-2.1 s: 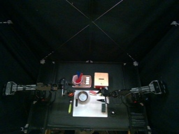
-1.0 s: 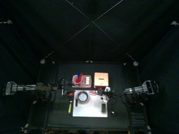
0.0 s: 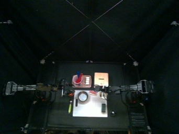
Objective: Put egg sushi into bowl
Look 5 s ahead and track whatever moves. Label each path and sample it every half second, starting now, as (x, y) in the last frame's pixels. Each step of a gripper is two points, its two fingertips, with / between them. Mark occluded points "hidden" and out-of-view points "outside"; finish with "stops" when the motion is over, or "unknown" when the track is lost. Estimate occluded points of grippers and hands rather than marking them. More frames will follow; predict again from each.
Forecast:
yellow egg sushi: (101, 94) (101, 94) (101, 94) (96, 96) (95, 96) (95, 96) (94, 95) (93, 93) hidden hidden hidden
left gripper: (75, 85)/(75, 91) (75, 85)/(75, 91) (75, 85)/(75, 91) (77, 85)/(77, 92) (81, 87)/(81, 93) (85, 88)/(84, 93) (89, 89)/(87, 93) (91, 89)/(90, 94) (92, 89)/(91, 94) stops
right gripper: (100, 91)/(100, 97) (101, 92)/(101, 96) (101, 93)/(101, 96) (97, 94)/(97, 97) (96, 94)/(96, 97) (95, 94)/(95, 97) (95, 94)/(95, 97) (94, 92)/(94, 95) stops

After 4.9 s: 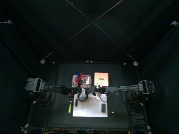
yellow egg sushi: hidden hidden (92, 92) (91, 91) (90, 92) (90, 92) (89, 92) (88, 94) (87, 95) (86, 95) (85, 96)
left gripper: (93, 90)/(92, 93) (92, 90)/(92, 93) (91, 90)/(90, 93) (89, 90)/(88, 92) (89, 90)/(88, 92) (89, 90)/(88, 93) (88, 90)/(87, 93) (87, 92)/(86, 95) (86, 93)/(85, 95) (85, 93)/(84, 96) (84, 94)/(83, 96)
right gripper: (93, 91)/(93, 94) (93, 90)/(93, 95) (94, 90)/(94, 96) (97, 90)/(97, 96) (100, 91)/(99, 96) (103, 91)/(102, 97) (103, 91)/(102, 97) (104, 92)/(102, 98) stops

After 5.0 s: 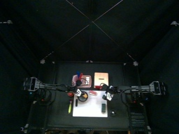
left gripper: (84, 94)/(83, 96) (84, 94)/(82, 97) (84, 95)/(82, 97) (84, 95)/(83, 97) (85, 96)/(83, 98) (85, 95)/(83, 98) (84, 95)/(83, 97) (84, 94)/(82, 97) (85, 94)/(81, 97) (85, 94)/(80, 98) (82, 93)/(79, 98)
right gripper: (104, 93)/(102, 98) (104, 93)/(102, 98) (104, 93)/(102, 98) (104, 93)/(102, 98) (104, 93)/(102, 98) (104, 93)/(102, 98) (104, 93)/(102, 98) (104, 93)/(102, 98) (104, 93)/(102, 98) (104, 93)/(102, 98) (101, 91)/(99, 97)

